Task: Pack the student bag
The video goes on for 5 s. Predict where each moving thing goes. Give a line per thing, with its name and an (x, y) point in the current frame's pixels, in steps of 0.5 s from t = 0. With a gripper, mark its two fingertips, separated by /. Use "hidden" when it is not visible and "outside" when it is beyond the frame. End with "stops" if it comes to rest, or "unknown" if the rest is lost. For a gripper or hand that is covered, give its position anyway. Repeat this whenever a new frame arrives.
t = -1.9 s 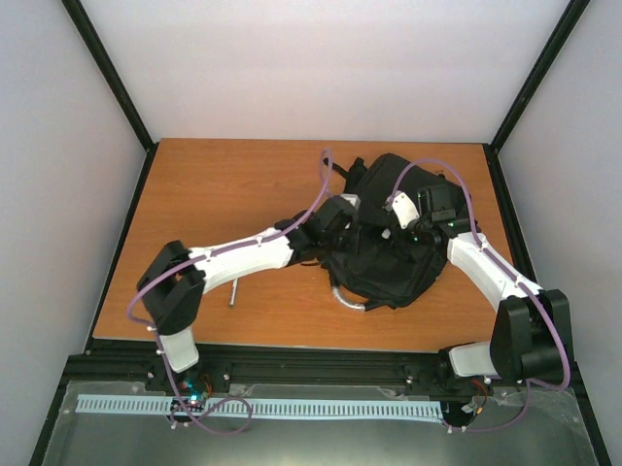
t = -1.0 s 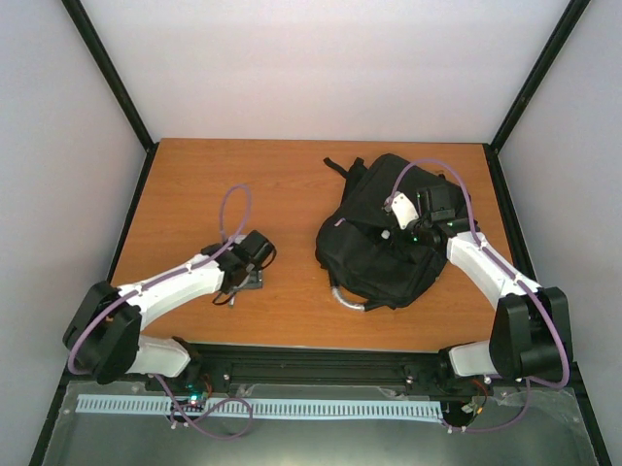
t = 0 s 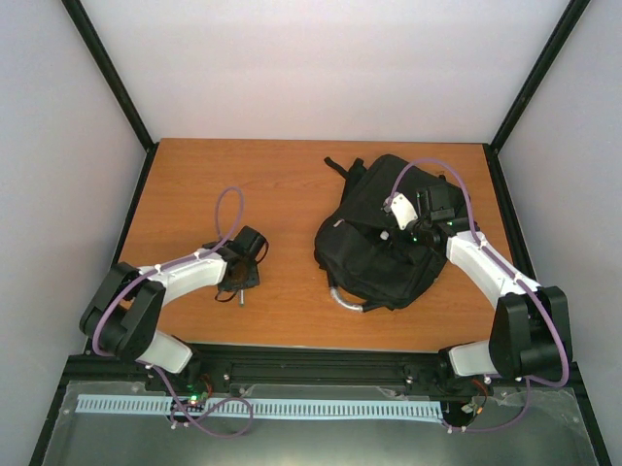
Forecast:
white marker with blue cap: (242, 283) (245, 285) (282, 268) (320, 280) (346, 278) (360, 262) (367, 250) (370, 252) (372, 254) (373, 251) (376, 247)
robot's left gripper: (237, 281)/(245, 280) (242, 284)/(245, 283) (274, 265)/(277, 265) (319, 276)/(322, 277) (343, 283)/(345, 284) (363, 258)/(366, 260) (365, 245)/(369, 247) (340, 248)/(360, 257) (341, 269)/(354, 276) (354, 269)/(364, 275) (360, 268)/(363, 269)

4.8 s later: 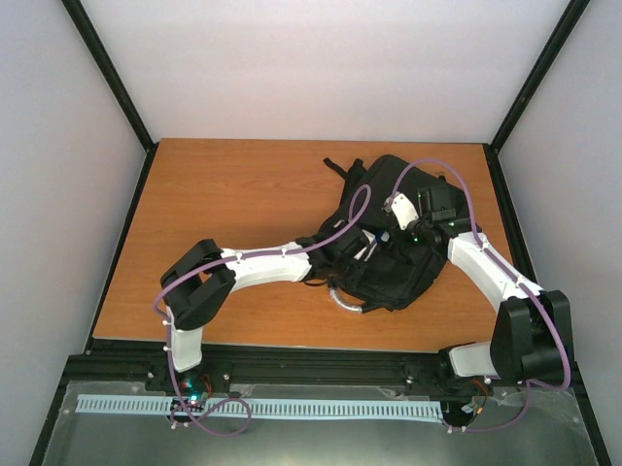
black backpack: (389, 232) (389, 232) (389, 232) (389, 232) (388, 233) (386, 233) (379, 233) (372, 233) (366, 236) stops
robot's left gripper: (357, 269)/(361, 271) (370, 251)/(372, 252) (380, 237)/(382, 238) (375, 238)/(387, 242) (339, 248)/(363, 256) (309, 237)/(336, 241) (325, 245)/(337, 245) (322, 258)/(322, 258) (310, 285)/(324, 285) (292, 265)/(313, 264) (305, 242)/(325, 238)
robot's right gripper: (390, 233)/(391, 232) (390, 233)/(391, 232) (390, 233)/(391, 232) (391, 232)/(392, 232) (388, 233)/(399, 225) (412, 221)/(428, 212) (401, 240)/(413, 230) (384, 244)/(393, 233) (381, 229)/(390, 219) (359, 236)/(365, 226) (342, 261)/(346, 251)

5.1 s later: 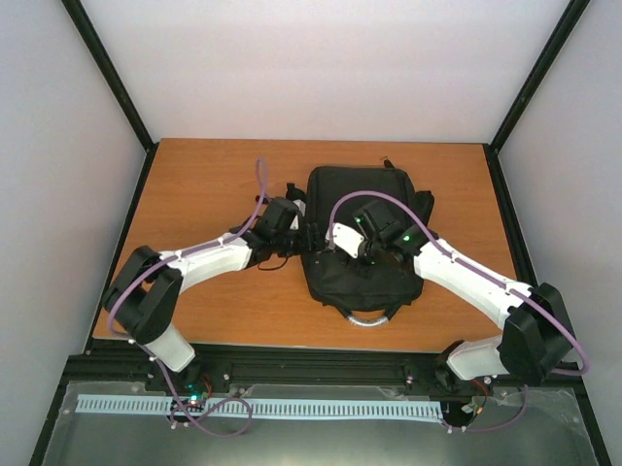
robot's left gripper: (306, 243)/(326, 238) (316, 244)/(319, 243) (314, 238)/(314, 238) (313, 240)/(313, 239) (312, 236)/(312, 236) (311, 236)/(312, 236) (309, 236)/(310, 236) (306, 239)/(311, 238) (282, 260)/(302, 253) (271, 271)/(292, 264) (270, 275)/(291, 267)
robot's right gripper: (343, 262)/(347, 253) (336, 267)/(339, 254) (322, 270)/(325, 252) (316, 262)/(319, 246) (315, 256)/(317, 249) (321, 248)/(321, 248) (329, 250)/(329, 249) (340, 253)/(345, 244) (316, 270)/(320, 251) (311, 264)/(314, 247) (313, 251)/(315, 243)

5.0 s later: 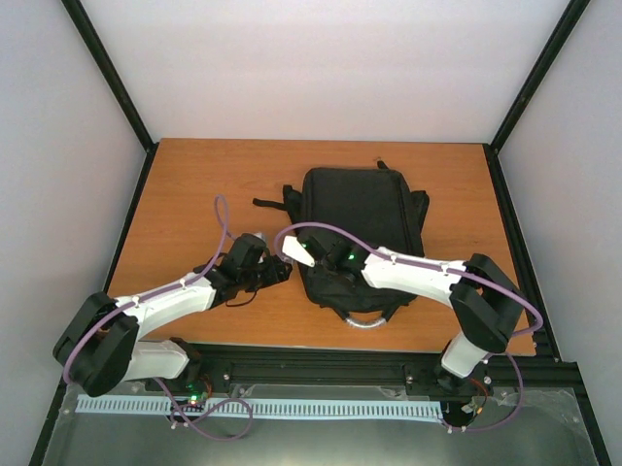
robot's left gripper: (270, 274)/(291, 266) (271, 274)/(292, 266) (294, 268)/(312, 261) (302, 260)/(318, 252) (312, 265)/(324, 260) (323, 261)/(330, 258) (324, 263)/(332, 261) (329, 260)/(330, 260) (325, 260)/(325, 260) stops
robot's right gripper: (313, 253)/(315, 244) (315, 251)/(315, 250) (320, 249)/(320, 248) (327, 249)/(327, 249) (329, 252)/(329, 252) (333, 251)/(334, 250) (327, 246)/(327, 245) (341, 251)/(342, 251) (362, 246)/(363, 246) (390, 242)/(391, 242) (410, 242)/(410, 241)

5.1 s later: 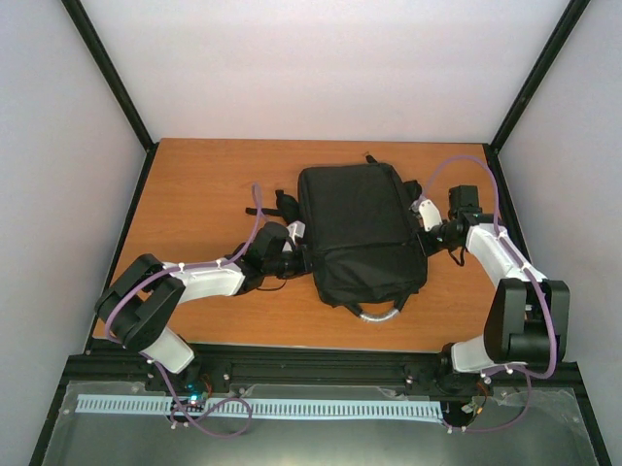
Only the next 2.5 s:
robot's left gripper: (321, 260)/(322, 260) (321, 260)/(322, 260) (318, 262)/(323, 260) (287, 239)/(314, 238) (239, 201)/(280, 205) (200, 224)/(242, 224)
robot's right gripper: (410, 242)/(411, 242) (416, 243)/(416, 242) (415, 242)/(419, 241) (418, 219)/(431, 214) (423, 178)/(458, 164) (427, 192)/(464, 189)

